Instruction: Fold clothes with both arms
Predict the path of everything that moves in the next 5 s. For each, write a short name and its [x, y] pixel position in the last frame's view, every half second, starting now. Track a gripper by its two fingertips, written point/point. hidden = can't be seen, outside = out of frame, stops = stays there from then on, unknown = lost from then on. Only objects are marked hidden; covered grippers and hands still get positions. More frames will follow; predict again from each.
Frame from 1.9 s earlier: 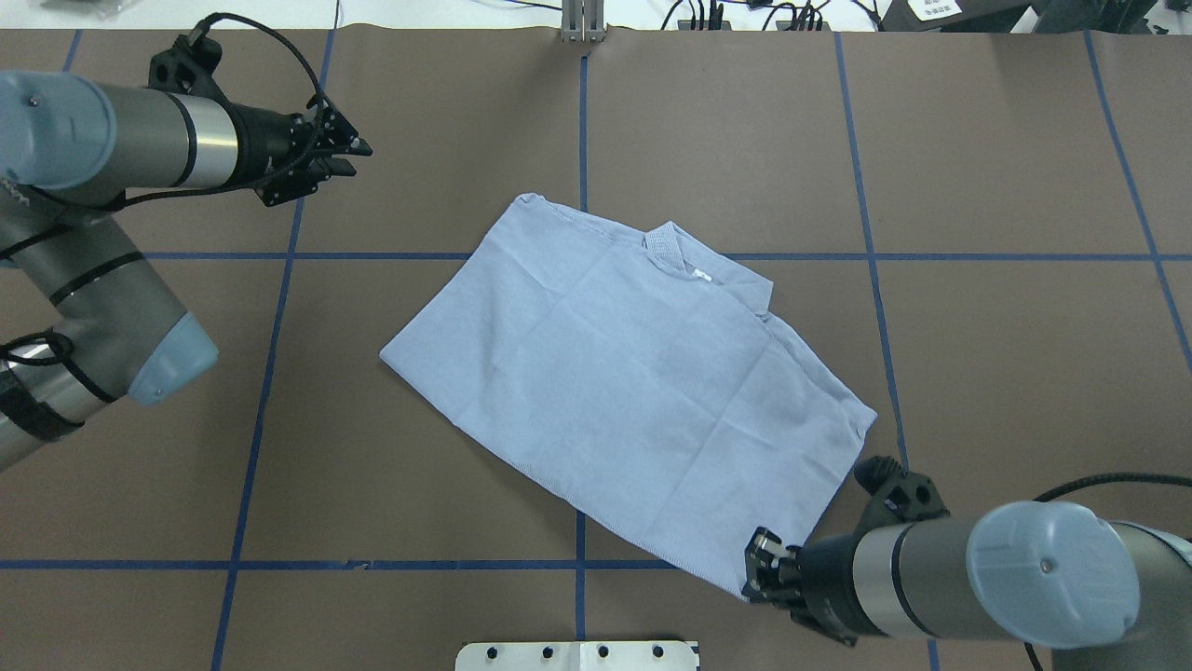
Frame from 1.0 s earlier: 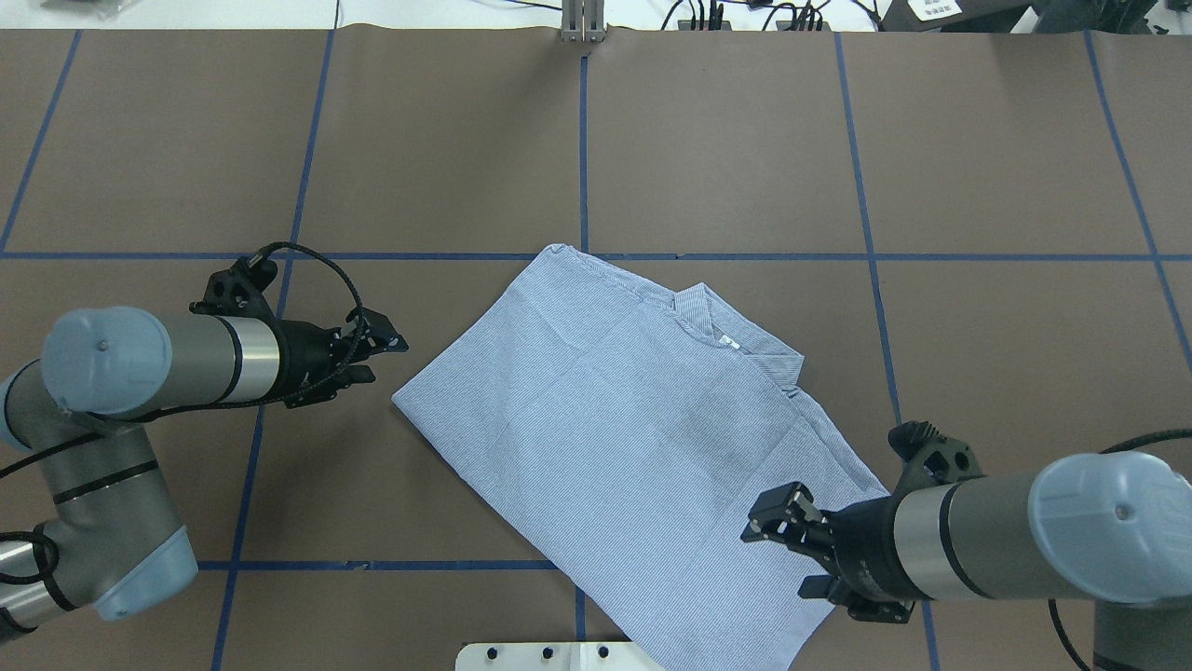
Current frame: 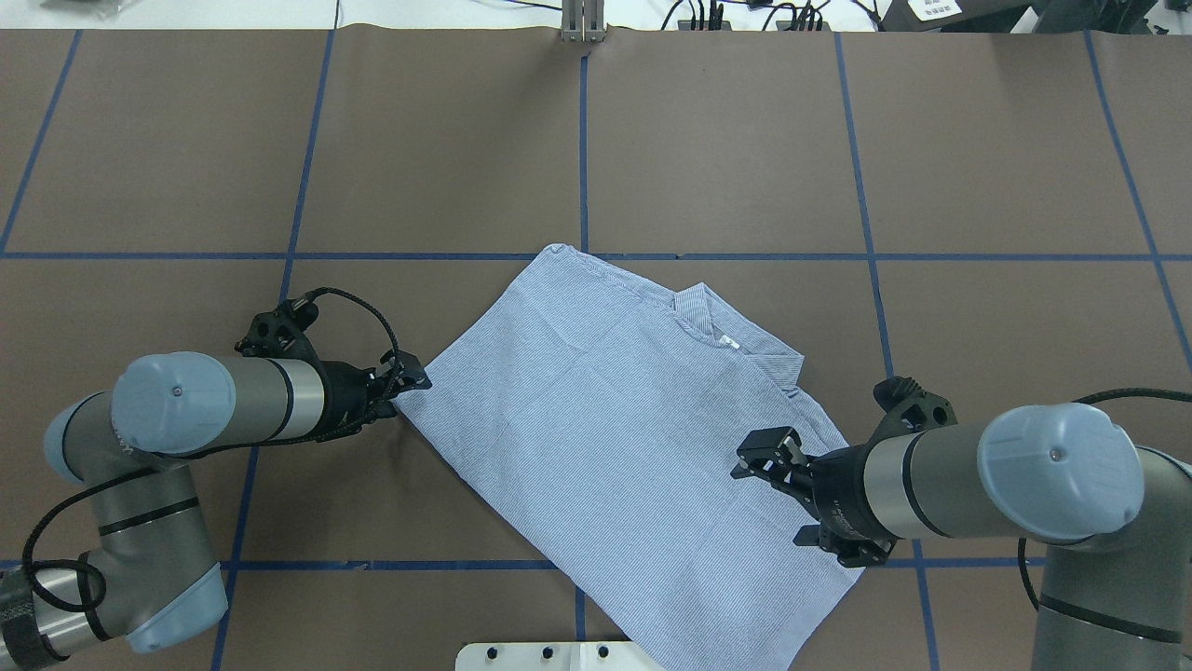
light blue striped shirt: [646, 457] [646, 457] [631, 437] [604, 401] [576, 365] stops
robot's left gripper: [395, 407]/[427, 381] [402, 402]/[427, 380] [404, 377]/[405, 376] [396, 274]/[396, 273] [442, 166]/[443, 165] [441, 153]/[465, 138] [397, 171]/[427, 151] [387, 175]/[417, 155] stops
robot's right gripper: [737, 472]/[795, 533] [737, 472]/[794, 531] [732, 470]/[789, 529] [733, 467]/[790, 526] [730, 458]/[785, 517] [709, 437]/[761, 495] [684, 480]/[731, 540] [663, 494]/[702, 559] [662, 484]/[698, 547] stops

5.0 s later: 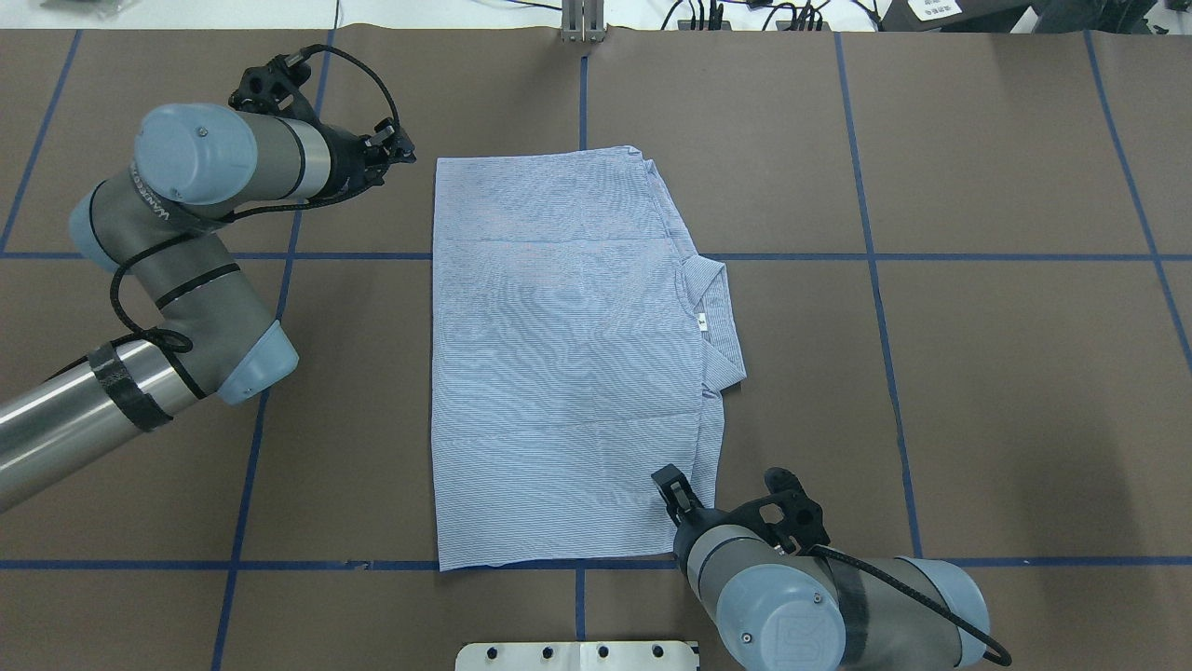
robot's left gripper: [382, 177]/[412, 156] [382, 177]/[412, 156] [383, 177]/[412, 156] [384, 179]/[413, 156] [378, 239]/[406, 215] [407, 398]/[435, 368] [413, 424]/[440, 394] [413, 429]/[441, 399] [412, 432]/[440, 401] stops
robot's right gripper: [666, 486]/[698, 545] [666, 492]/[696, 545] [677, 521]/[679, 524] [675, 523]/[676, 525] [679, 527]/[680, 528] [679, 527]/[681, 530] [670, 513]/[694, 555] [667, 523]/[696, 570] [669, 527]/[697, 572] [675, 534]/[691, 560] [682, 544]/[683, 545]

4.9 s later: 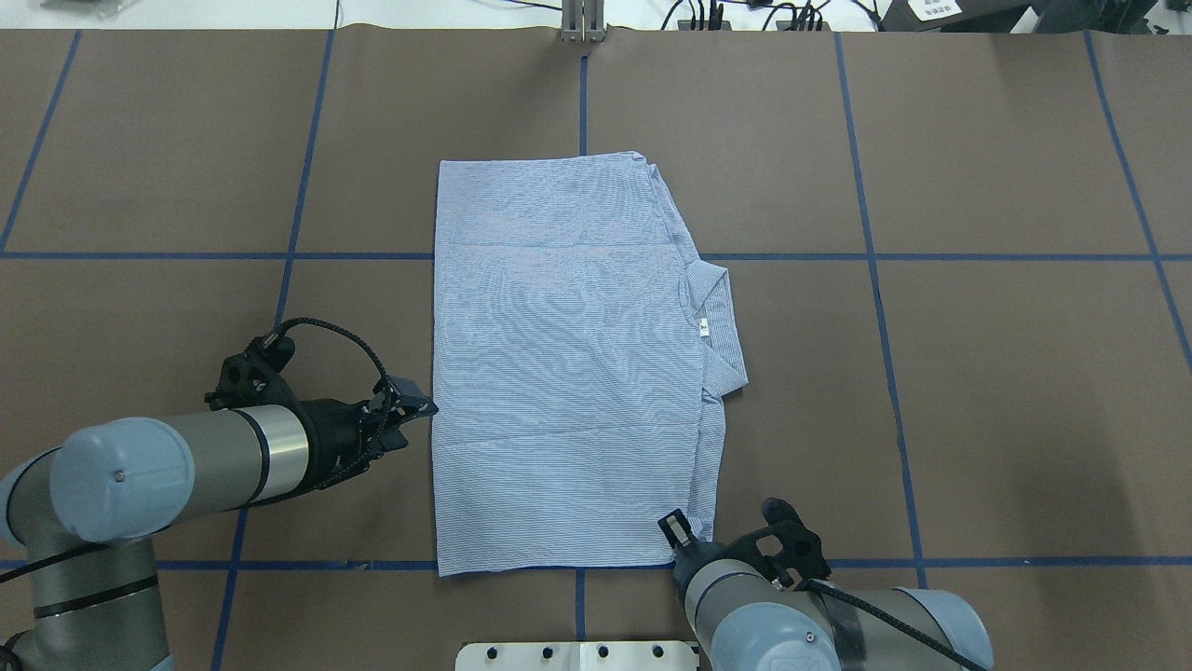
light blue striped shirt: [575, 363] [575, 363] [575, 363] [575, 363] [575, 363] [575, 363] [575, 372] [576, 388] [581, 417] [586, 445] [587, 433]
robot's left gripper: [406, 436]/[434, 405] [421, 480]/[448, 448] [430, 541]/[458, 509] [429, 564]/[458, 533] [434, 571]/[455, 546] [447, 555]/[447, 555] [455, 554]/[455, 554] [454, 561]/[454, 561] [441, 559]/[442, 559] [440, 569]/[440, 568] [439, 583]/[439, 583]
robot's right gripper: [682, 545]/[683, 546] [682, 542]/[683, 542] [683, 542]/[684, 543] [683, 544]/[684, 545] [683, 544]/[684, 545] [685, 544]/[685, 545] [681, 539]/[682, 540] [708, 508]/[709, 509] [743, 492]/[744, 493] [733, 573]/[733, 574] [728, 608]/[729, 609]

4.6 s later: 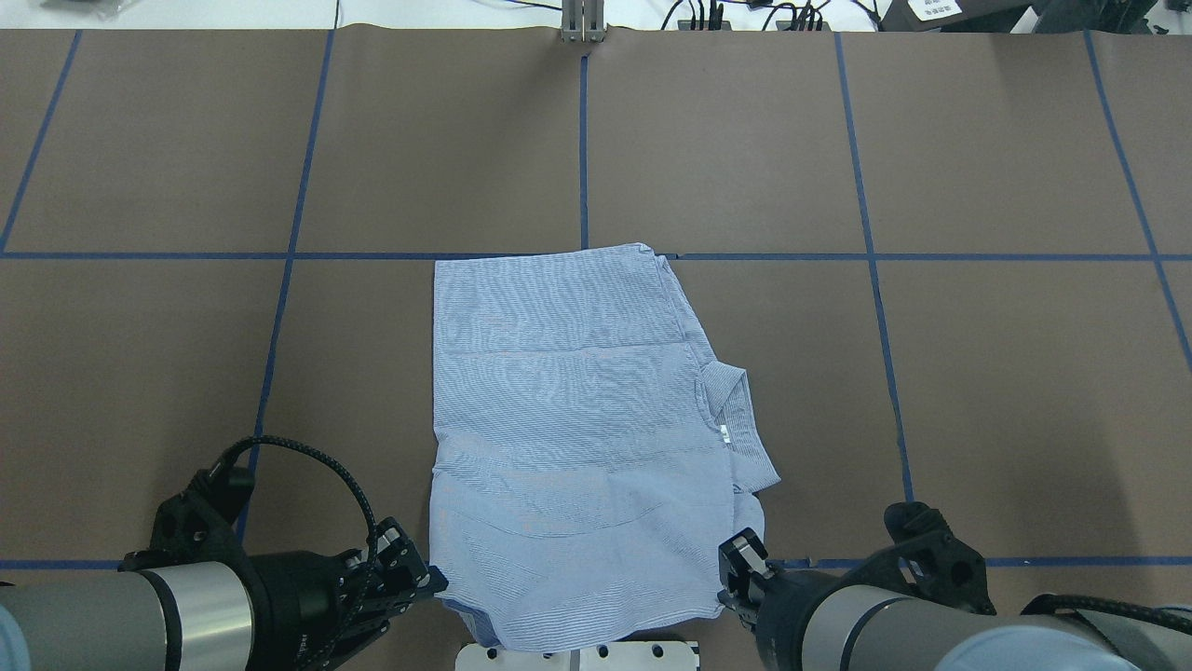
light blue striped shirt: [587, 451] [587, 428] [588, 406] [588, 385] [584, 377] [578, 365] [573, 347] stops
robot's left gripper: [440, 575]/[441, 574] [438, 582]/[438, 581] [429, 511]/[430, 511] [446, 404]/[446, 403] [440, 324]/[441, 324] [444, 273]/[444, 273] [434, 237]/[437, 234] [394, 198]/[431, 169] [361, 195]/[407, 172] [209, 186]/[269, 190] [13, 129]/[75, 154]
robot's right gripper: [730, 589]/[731, 591] [731, 592]/[731, 593] [729, 460]/[730, 462] [695, 345]/[695, 346] [674, 286]/[675, 287] [662, 269]/[662, 270] [655, 245]/[657, 249] [657, 161]/[684, 206] [728, 142]/[772, 192] [883, 134]/[943, 164] [1078, 136]/[1146, 147]

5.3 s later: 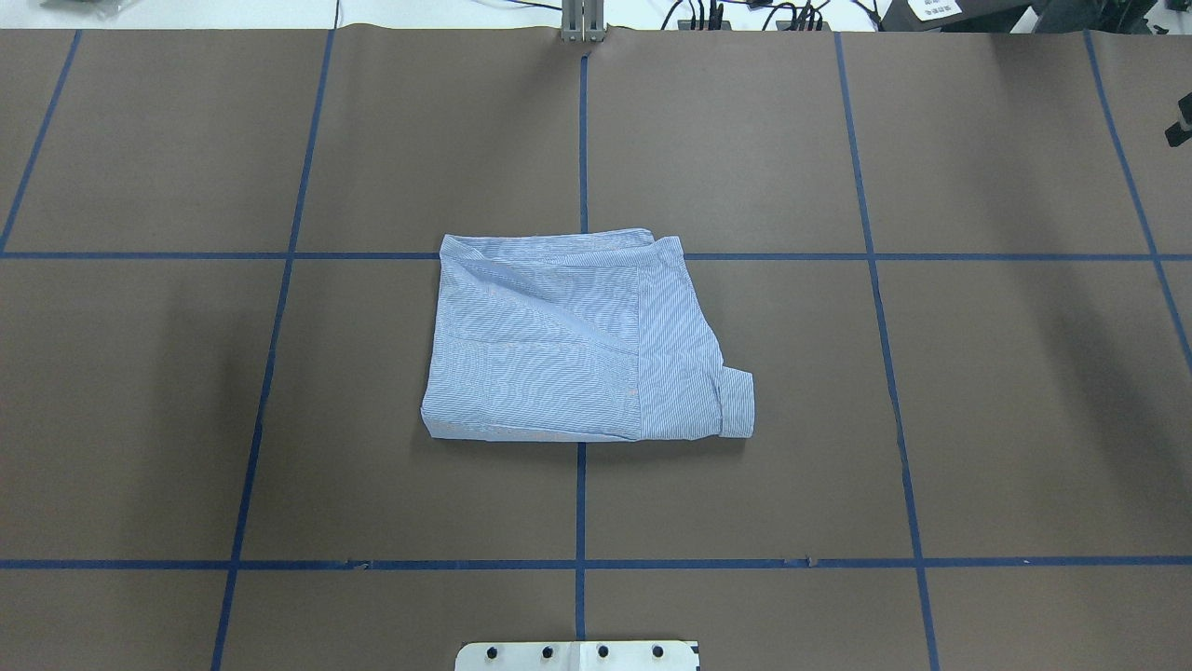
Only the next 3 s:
robot's right gripper: [1168, 141]/outside [1188, 144]/outside outside outside outside outside outside

